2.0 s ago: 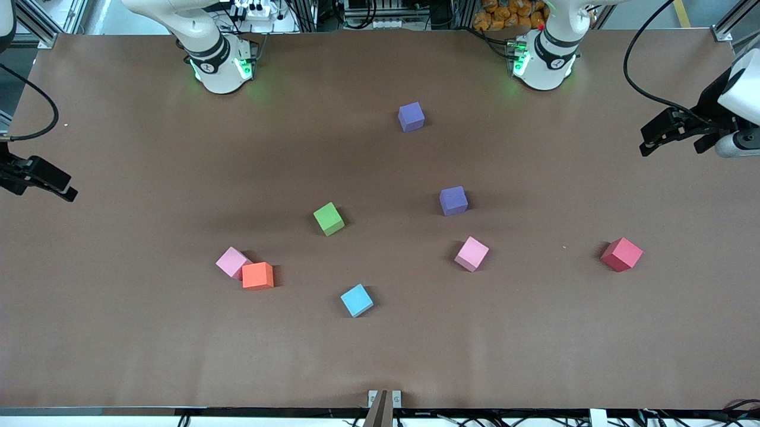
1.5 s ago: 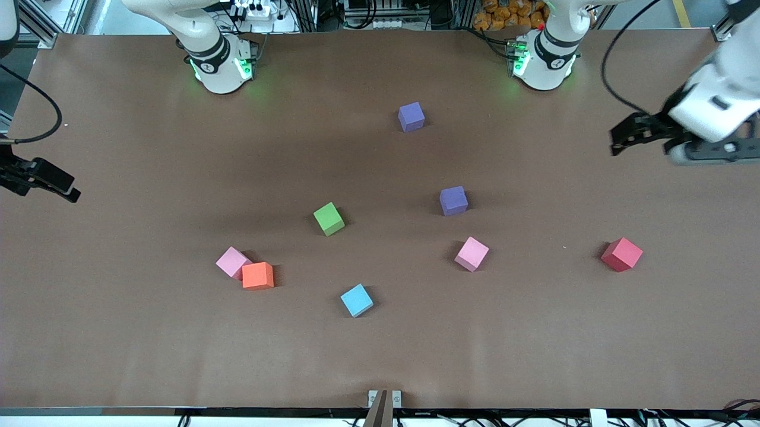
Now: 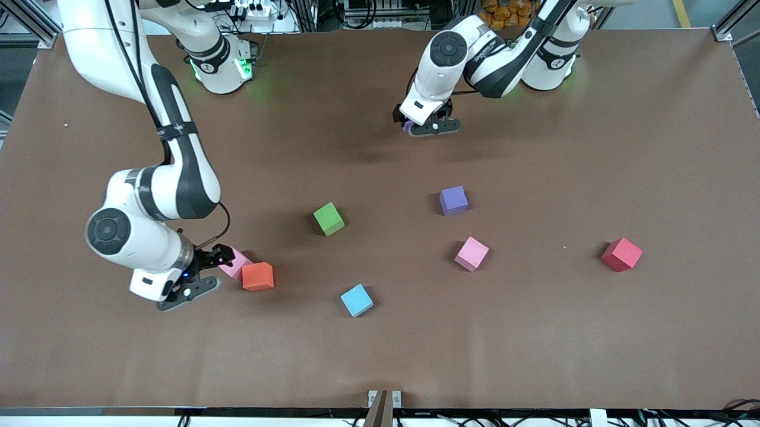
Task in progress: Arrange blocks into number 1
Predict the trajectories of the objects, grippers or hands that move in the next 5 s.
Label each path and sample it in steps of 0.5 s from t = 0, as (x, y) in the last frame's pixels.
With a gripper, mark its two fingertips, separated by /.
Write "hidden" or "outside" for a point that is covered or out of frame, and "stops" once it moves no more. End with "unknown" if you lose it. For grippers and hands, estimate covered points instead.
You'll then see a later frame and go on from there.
purple block: (411, 119) (411, 119) (411, 119) (411, 119) (408, 120) (397, 114) (391, 103) (390, 95) stops
pink block: (233, 262) (235, 263) (235, 263) (235, 265) (230, 270) (224, 254) (229, 227) (240, 208) (265, 192) (294, 176) (337, 144)
robot's left gripper: (403, 125)/(433, 121) (397, 124)/(424, 115) (396, 116)/(424, 108) (397, 115)/(424, 108) (401, 115)/(417, 110) (387, 106)/(402, 104) (382, 90)/(397, 89) (383, 83)/(397, 84) (372, 91)/(399, 91) (390, 125)/(420, 118) (445, 168)/(475, 157)
robot's right gripper: (196, 280)/(229, 264) (222, 268)/(251, 251) (217, 272)/(245, 253) (218, 275)/(245, 256) (216, 276)/(235, 265) (210, 259)/(230, 254) (210, 219)/(228, 221) (230, 202)/(248, 207) (247, 194)/(265, 200) (287, 173)/(305, 178) (330, 137)/(349, 140)

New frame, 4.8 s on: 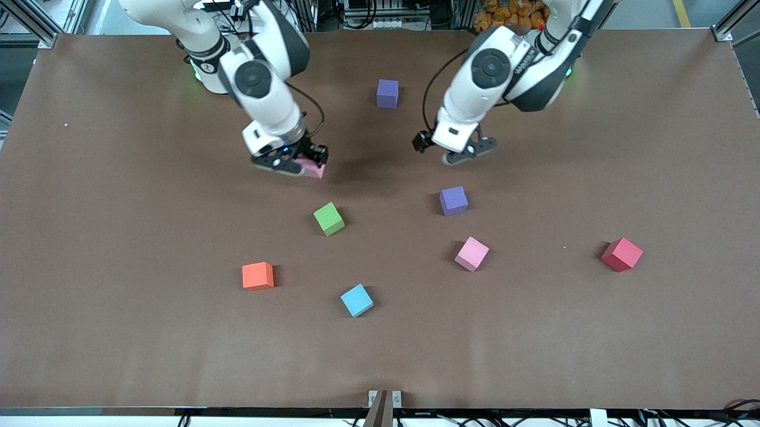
pink block: (310, 166) (365, 121) (376, 122) (379, 119) (383, 116) (385, 115) (385, 114) (385, 114) (385, 114) hidden hidden
purple block: (452, 200) (452, 200) (452, 200) (453, 201) (453, 202) hidden hidden hidden hidden hidden (382, 135)
robot's left gripper: (423, 152)/(452, 141) (458, 179)/(487, 168) (452, 199)/(480, 187) (443, 199)/(471, 188) (444, 200)/(472, 190) (443, 202)/(469, 193) (439, 198)/(456, 193) (401, 169)/(418, 166) (381, 146)/(399, 145) (374, 137)/(392, 136) (374, 135)/(390, 134)
robot's right gripper: (301, 160)/(320, 164) (355, 119)/(374, 120) (368, 120)/(386, 121) (375, 113)/(392, 113) (376, 111)/(393, 111) (369, 116)/(397, 118) (330, 128)/(360, 136) (258, 178)/(281, 197) (224, 210)/(243, 232) (223, 257)/(237, 284) (232, 269)/(243, 296)

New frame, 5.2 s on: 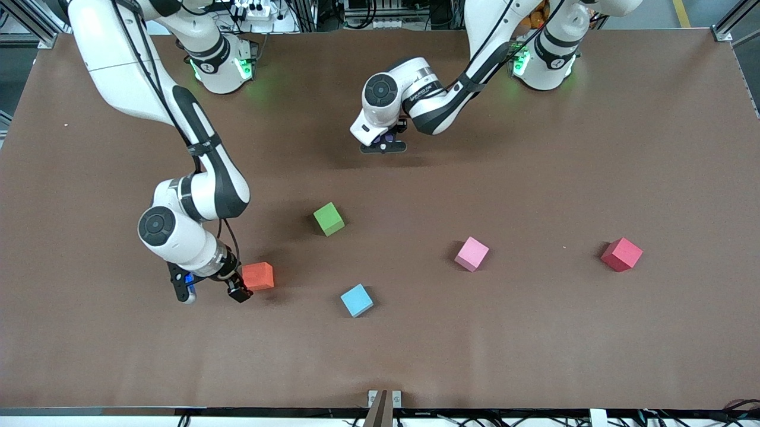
orange block: (258, 275) (259, 274) (260, 273) (268, 271) (281, 269) hidden (369, 179) (374, 167) (379, 156) stops
robot's left gripper: (373, 134)/(390, 133) (372, 130)/(389, 129) (368, 130)/(395, 129) (382, 162)/(413, 157) (436, 209)/(466, 198) (465, 238)/(490, 219) (469, 257)/(491, 235) (468, 263)/(489, 242) (466, 265)/(486, 244) (466, 267)/(486, 246) (466, 264)/(481, 250)
robot's right gripper: (238, 267)/(249, 294) (242, 260)/(253, 287) (244, 260)/(254, 286) (252, 269)/(259, 285) (285, 255)/(297, 269) (331, 209)/(351, 213) (362, 182)/(381, 181) (366, 172)/(385, 171) (371, 158)/(389, 157) (367, 155)/(395, 153) (334, 169)/(365, 170)

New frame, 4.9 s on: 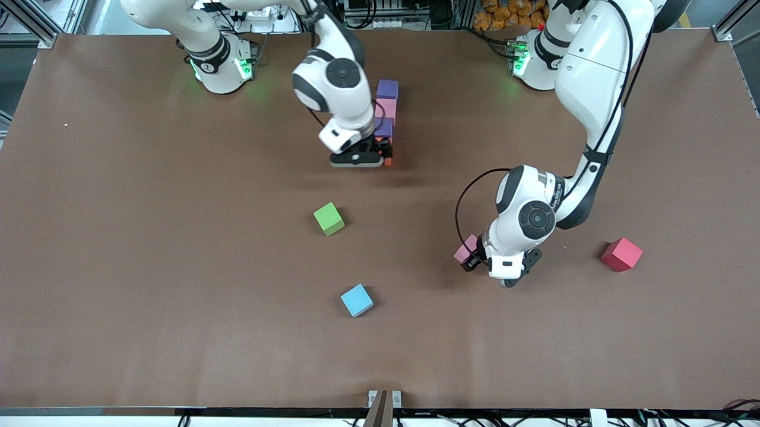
pink block: (470, 251) (439, 232) hidden hidden hidden hidden hidden (379, 171) (379, 171) hidden hidden
robot's left gripper: (466, 265)/(483, 248) (449, 255)/(465, 243) (395, 209)/(415, 204) (377, 184)/(397, 182) (375, 177)/(394, 177) (374, 176)/(393, 176) (370, 175)/(390, 177) (369, 172)/(388, 173) (369, 171)/(390, 172) (362, 175)/(393, 176) (398, 188)/(435, 183)
robot's right gripper: (352, 163)/(382, 162) (286, 185)/(317, 192) (203, 203)/(239, 212) (130, 206)/(171, 214) (86, 199)/(132, 205) (49, 182)/(97, 191) stops

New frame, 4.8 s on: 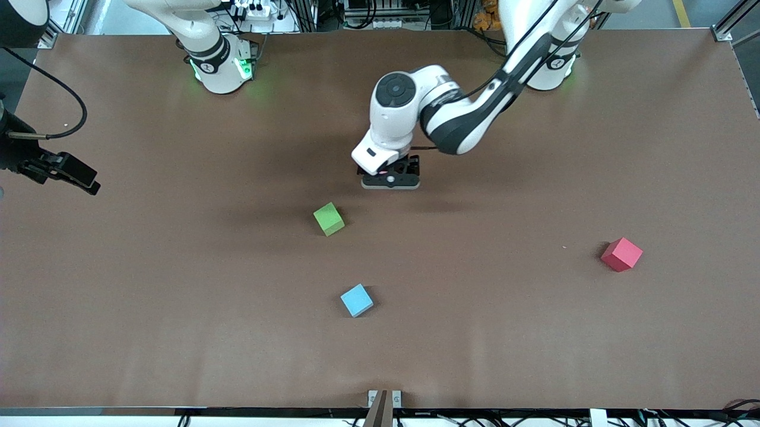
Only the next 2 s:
robot's left gripper: (371, 180)/(405, 179) (445, 200)/(483, 189) (564, 209)/(610, 202) (648, 172)/(697, 165) (657, 157)/(707, 153)

